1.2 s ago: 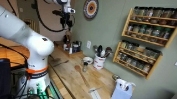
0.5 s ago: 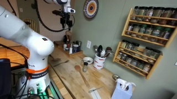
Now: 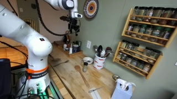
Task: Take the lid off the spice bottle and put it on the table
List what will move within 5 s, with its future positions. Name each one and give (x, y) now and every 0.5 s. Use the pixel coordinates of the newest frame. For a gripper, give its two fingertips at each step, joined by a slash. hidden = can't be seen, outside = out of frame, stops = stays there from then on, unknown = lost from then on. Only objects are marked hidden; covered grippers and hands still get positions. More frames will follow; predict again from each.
gripper: (77, 36)/(72, 34) (82, 46)/(78, 43) (85, 53)/(81, 50) (87, 59)/(82, 56) (87, 59)/(83, 55) (87, 61)/(82, 58) (87, 64)/(83, 60) (88, 65)/(84, 62) (88, 65)/(85, 63) (88, 63)/(86, 61) (89, 63)/(86, 61)

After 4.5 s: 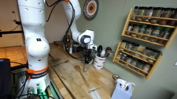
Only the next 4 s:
black spice bottle lid: (87, 62) (89, 64) (91, 66) (93, 72) (95, 77) (96, 79) (96, 81) stops
gripper: (88, 63)/(86, 61) (89, 63)/(87, 61) (93, 68)/(91, 65) (94, 74)/(93, 70) (96, 78)/(95, 74) (97, 82)/(96, 78) (97, 83)/(96, 79) (98, 82)/(96, 76) (95, 74)/(91, 68)

